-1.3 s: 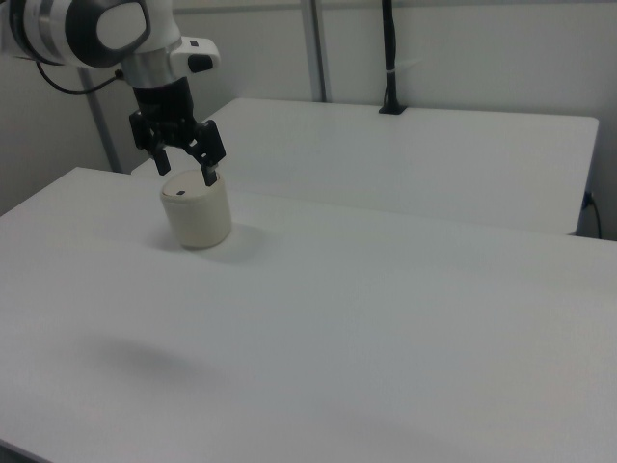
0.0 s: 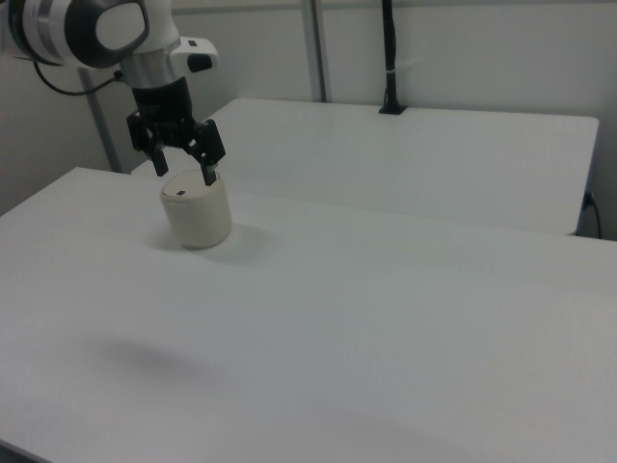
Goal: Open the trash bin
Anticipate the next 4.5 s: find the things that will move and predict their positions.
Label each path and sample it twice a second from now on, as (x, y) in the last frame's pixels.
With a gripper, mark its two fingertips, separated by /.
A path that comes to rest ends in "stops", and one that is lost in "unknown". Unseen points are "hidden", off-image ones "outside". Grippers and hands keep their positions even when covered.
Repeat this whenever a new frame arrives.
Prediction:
small cream trash bin: (197, 208) (197, 208) (197, 208) (197, 208) (197, 208) (197, 208) (197, 207) (197, 201) (197, 195) (197, 195)
gripper: (211, 183)/(167, 174) (215, 183)/(166, 181) (207, 171)/(191, 170) (197, 164)/(196, 164) (191, 178)/(191, 178) (188, 182)/(188, 181) (188, 187)/(188, 187) (203, 153)/(197, 147) (179, 167)/(158, 151) (172, 175)/(144, 160)

